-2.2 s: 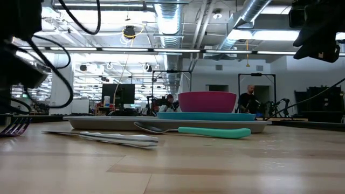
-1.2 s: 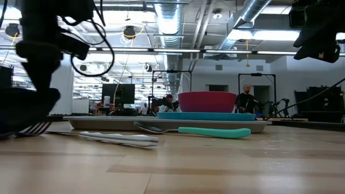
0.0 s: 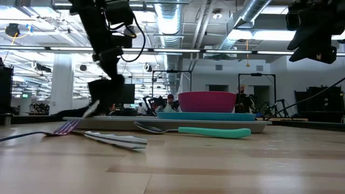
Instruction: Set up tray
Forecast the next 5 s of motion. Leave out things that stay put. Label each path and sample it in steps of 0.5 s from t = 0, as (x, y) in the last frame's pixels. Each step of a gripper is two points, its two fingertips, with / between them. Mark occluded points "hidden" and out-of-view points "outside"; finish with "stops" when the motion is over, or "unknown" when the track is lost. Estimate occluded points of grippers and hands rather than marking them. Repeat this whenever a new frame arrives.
black cloth napkin with white tag: (100, 101) (124, 105) (128, 108) (128, 110) (127, 112) stops
robot's left gripper: (118, 83)/(118, 83) (131, 105)/(131, 105) (137, 103)/(137, 103) (139, 103)/(139, 103) (138, 102)/(139, 103) (138, 101)/(139, 103) (134, 104)/(137, 105) (130, 91)/(133, 88) (98, 50)/(107, 43) (66, 72)/(77, 66) (41, 85)/(55, 79)
robot's right gripper: (289, 50)/(291, 60) (289, 50)/(291, 60) (289, 50)/(291, 60) (289, 50)/(291, 60) (289, 50)/(291, 60) (289, 50)/(291, 60) (289, 50)/(291, 60) (291, 53)/(293, 63) (302, 59)/(303, 68) (301, 70)/(301, 76) (293, 66)/(290, 71)

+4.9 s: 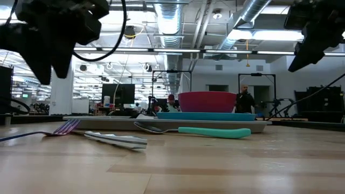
iridescent purple fork: (42, 133) (42, 133) (42, 133) (42, 133) (42, 133) (45, 124) (43, 92) (91, 75) (119, 83) (120, 101) (119, 113)
robot's left gripper: (49, 84)/(62, 79) (4, 107)/(22, 103) (1, 131)/(21, 128) (5, 133)/(26, 131) outside/(15, 148) (2, 149)/(3, 149) (27, 93)/(27, 93) (93, 77)/(93, 77) (120, 85)/(120, 85) (122, 108)/(122, 108) (117, 118)/(117, 118)

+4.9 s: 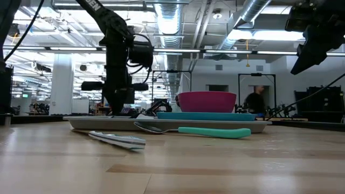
spoon with mint green handle: (194, 130) (194, 130) (194, 130) (194, 130) (194, 130) (194, 130) (194, 130) (194, 130) (194, 130) (182, 123) (162, 112)
robot's left gripper: (117, 116)/(117, 116) (114, 120)/(116, 120) (113, 118)/(120, 118) (131, 80)/(137, 77) (145, 52)/(143, 47) (177, 66)/(175, 64) (194, 82)/(192, 79) (192, 113)/(187, 114) (190, 130)/(185, 132) (189, 135)/(186, 136) (157, 120)/(156, 120)
robot's right gripper: (295, 69)/(293, 74) (296, 68)/(293, 74) (295, 68)/(293, 74) (296, 69)/(294, 74) (301, 72)/(301, 78) (302, 72)/(304, 78) (302, 71)/(304, 78) stops

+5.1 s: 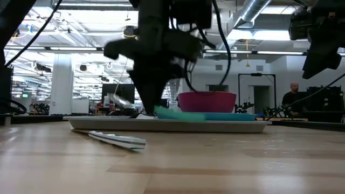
spoon with mint green handle: (158, 109) (166, 87) (175, 64) (183, 41) (189, 36) (195, 30) (193, 29) (192, 28) (190, 27) (187, 26) (183, 26)
robot's left gripper: (152, 112)/(150, 112) (153, 86)/(152, 86) (168, 63)/(167, 63) (179, 43)/(178, 43) (184, 34)/(182, 35) (191, 32)/(189, 33) (190, 32)/(189, 33) (185, 32)/(182, 36) (177, 31)/(176, 34) (176, 30)/(176, 33) (167, 32)/(167, 35)
robot's right gripper: (305, 71)/(305, 78) (298, 55)/(297, 65) (249, 24)/(250, 39) (220, 19)/(221, 34) (207, 22)/(209, 35) (208, 21)/(209, 34) (210, 26)/(210, 30) (208, 27)/(209, 30) (205, 28)/(205, 31) (203, 22)/(203, 26) (200, 23)/(200, 27)

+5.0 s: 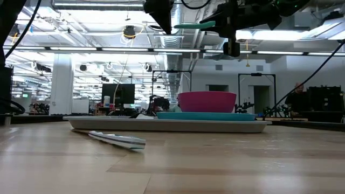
spoon with mint green handle: (183, 26) (175, 31) (155, 32) (143, 43) (131, 56) (130, 60) (130, 62) (130, 77) (129, 92) (126, 107) (124, 114)
robot's left gripper: (167, 32)/(167, 35) (158, 35)/(156, 38) (149, 42)/(148, 44) (137, 52)/(136, 53) (129, 67)/(129, 67) (132, 67)/(132, 67) (135, 68)/(135, 68) (134, 79)/(136, 78) (128, 97)/(133, 98) (126, 103)/(133, 104) (117, 114)/(126, 115)
robot's right gripper: (200, 23)/(200, 27) (195, 29)/(195, 31) (167, 29)/(168, 31) (167, 39)/(167, 41) (152, 50)/(153, 50) (153, 42)/(153, 42) (185, 34)/(185, 34) (225, 26)/(227, 31) (265, 26)/(268, 36) (284, 28)/(286, 38) (290, 35)/(292, 44)

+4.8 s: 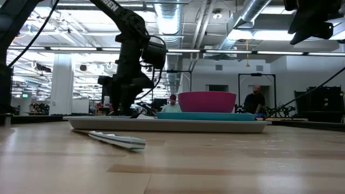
robot's left gripper: (116, 112)/(124, 113) (122, 114)/(130, 115) (122, 114)/(132, 115) (123, 114)/(132, 115) (109, 124)/(119, 126) (111, 124)/(121, 126) (121, 121)/(126, 122) (121, 120)/(125, 121) (121, 120)/(125, 121) (116, 125)/(120, 126) (119, 123)/(120, 124)

